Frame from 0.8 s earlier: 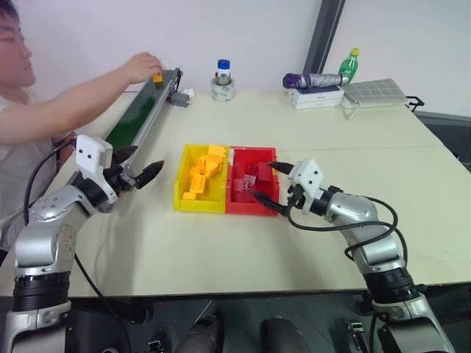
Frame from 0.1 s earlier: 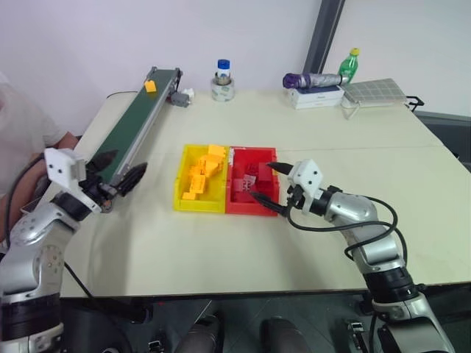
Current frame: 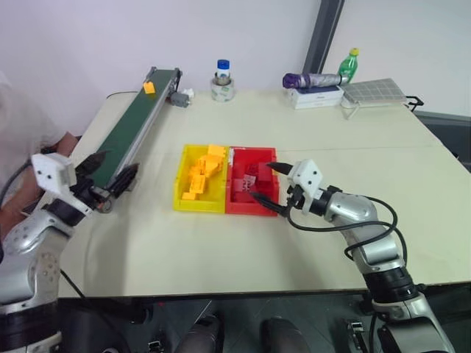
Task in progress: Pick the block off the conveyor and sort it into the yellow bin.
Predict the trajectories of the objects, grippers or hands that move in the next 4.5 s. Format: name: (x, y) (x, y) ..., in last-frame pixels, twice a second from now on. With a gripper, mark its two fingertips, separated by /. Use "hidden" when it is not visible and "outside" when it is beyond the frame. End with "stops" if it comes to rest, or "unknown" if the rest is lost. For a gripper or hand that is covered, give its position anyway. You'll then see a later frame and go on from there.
yellow toy block: (149, 88) (146, 96) (139, 104) (132, 114) (124, 125) (116, 137) (108, 149) (123, 134) (181, 155) (205, 177)
left gripper: (106, 152)/(139, 163) (43, 178)/(81, 179) (49, 176)/(85, 178) (58, 154)/(94, 154) (83, 141)/(115, 141) (90, 144)/(118, 145) (96, 147)/(121, 148) (114, 131)/(134, 130) (171, 136)/(191, 140) (165, 137)/(188, 148)

